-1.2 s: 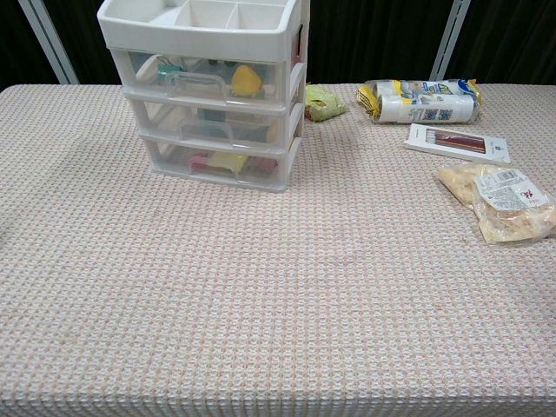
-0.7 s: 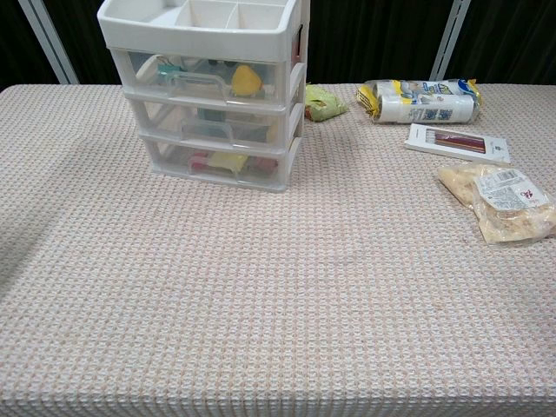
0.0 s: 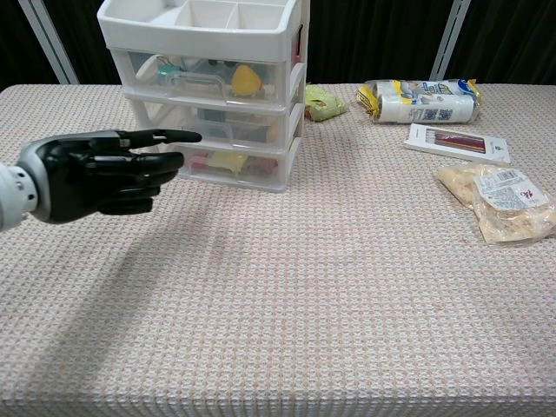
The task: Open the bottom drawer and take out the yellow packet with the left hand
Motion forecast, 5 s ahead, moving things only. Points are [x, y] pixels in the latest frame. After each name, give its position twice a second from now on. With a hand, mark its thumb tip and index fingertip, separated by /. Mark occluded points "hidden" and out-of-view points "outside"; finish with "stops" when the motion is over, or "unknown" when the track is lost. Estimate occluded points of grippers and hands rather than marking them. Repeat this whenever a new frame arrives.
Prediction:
clear plastic drawer: [226, 155] [226, 155] [226, 155] [227, 155] [227, 157] [222, 163] [222, 165] [222, 165] [222, 166] [217, 189] [214, 202]
small yellow packet: [228, 162] [228, 162] [228, 162] [230, 162] [232, 164] [229, 174] [229, 174] [229, 174] [229, 174] [226, 202] [224, 221]
pink binder clip: [266, 162] [266, 162] [266, 162] [268, 162] [271, 164] [270, 173] [270, 174] [270, 174] [270, 174] [270, 198] [271, 217]
dark correction tape dispenser: hidden hidden hidden hidden hidden [251, 154] [250, 155] [250, 155] [250, 155] [247, 174] [245, 188]
left robot hand: [182, 159]/[201, 137] [227, 189]/[227, 173] [237, 186]/[232, 176] [233, 188]/[236, 175] [227, 195]/[240, 178] [222, 207]/[237, 187] [208, 212]/[214, 185] [184, 187]/[199, 142] [197, 204]/[214, 165] [192, 226]/[207, 201] [187, 229]/[208, 196]

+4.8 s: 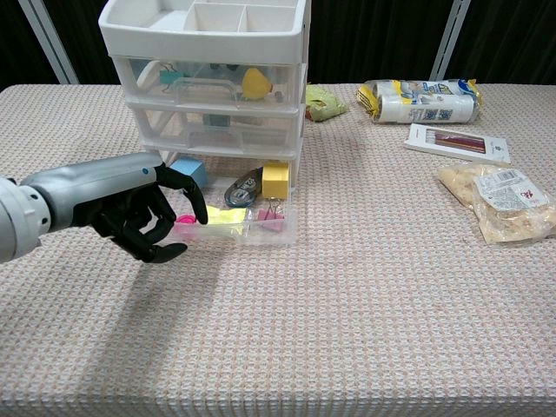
small yellow packet: [224, 221] [224, 221] [224, 221] [224, 221] [226, 220] [232, 218] [238, 215] [241, 215] [243, 203] [262, 198] [323, 271]
left robot hand: [186, 247]/[203, 222] [189, 203]/[216, 159] [197, 208]/[223, 169] [212, 207]/[230, 191] [218, 218]/[236, 200] [220, 221]/[238, 201] [228, 219]/[244, 204] [234, 220]/[247, 205] [237, 208]/[250, 192] [245, 202]/[267, 177] [242, 255]/[294, 205]

